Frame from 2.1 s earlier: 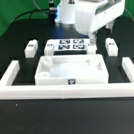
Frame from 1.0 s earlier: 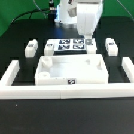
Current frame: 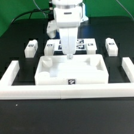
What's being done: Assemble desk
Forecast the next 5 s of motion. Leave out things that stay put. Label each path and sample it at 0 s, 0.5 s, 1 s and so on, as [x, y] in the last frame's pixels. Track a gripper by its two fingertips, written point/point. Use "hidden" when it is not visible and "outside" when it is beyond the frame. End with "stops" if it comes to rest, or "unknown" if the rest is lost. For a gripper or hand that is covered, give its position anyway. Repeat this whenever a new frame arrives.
white desk top: [72, 71] [72, 71] [72, 72] [73, 73] [83, 75] [96, 74] stops
gripper: [70, 57]/[69, 48] [69, 60]/[69, 54] [69, 58]/[69, 57] [69, 58]/[69, 57] [79, 60]/[79, 60] [89, 60]/[89, 59] [89, 62]/[88, 58] [89, 65]/[87, 55] [89, 65]/[88, 55] [101, 53]/[106, 44] [105, 52]/[115, 44]

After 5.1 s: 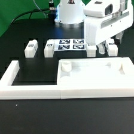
white desk leg: [112, 47] [112, 47] [112, 47] [112, 47] [112, 47] [112, 47] [112, 47] [112, 47] [113, 47] [113, 47] [112, 39]
gripper: [104, 52]/[116, 44] [105, 50]/[124, 46] [108, 48]/[128, 46] [109, 48]/[128, 46] [105, 46]/[124, 45] [105, 46]/[124, 46] [108, 48]/[127, 48] [106, 48]/[123, 48] [111, 48]/[119, 48] [111, 48]/[119, 48] [110, 38]/[118, 38]

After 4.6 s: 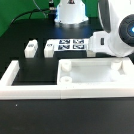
white desk leg: [113, 47] [112, 37] [112, 28] [112, 21] [117, 24] [121, 31] [125, 40] [126, 44] [126, 50] [127, 54] [127, 57]
gripper: [111, 48]/[119, 48] [108, 35]/[117, 35] [109, 37]/[118, 36] [107, 19]/[117, 18] [106, 24]/[116, 22] [120, 14]/[132, 12] [121, 27]/[133, 25] [120, 33]/[131, 31] [119, 41]/[130, 40] [124, 43]/outside [121, 48]/[132, 46]

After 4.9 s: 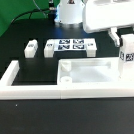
white desk leg: [127, 57] [127, 58] [127, 58] [126, 59] [126, 59] [126, 59] [126, 59] [125, 59] stops
gripper: [121, 47]/[132, 45] [122, 48]/[133, 47] [116, 49]/outside [115, 50]/outside [115, 52]/outside [113, 53]/outside [121, 51]/[132, 50] [120, 51]/[131, 52] [121, 49]/[127, 53] [116, 47]/outside [115, 49]/outside

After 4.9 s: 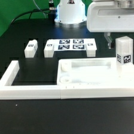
white desk leg: [124, 59] [125, 59] [126, 59] stops
gripper: [115, 48]/outside [118, 50]/outside [124, 49]/outside [125, 49]/[133, 52] [121, 46]/outside [115, 49]/outside [115, 50]/outside [123, 49]/outside [128, 48]/outside [124, 47]/outside [120, 49]/outside

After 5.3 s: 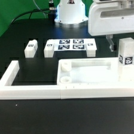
gripper: [117, 51]/outside [124, 50]/outside [123, 49]/[133, 52] [126, 49]/[132, 53] [122, 49]/outside [115, 53]/outside [121, 53]/[133, 53] [119, 52]/[129, 54] [121, 51]/[126, 55] [114, 52]/outside [115, 54]/outside

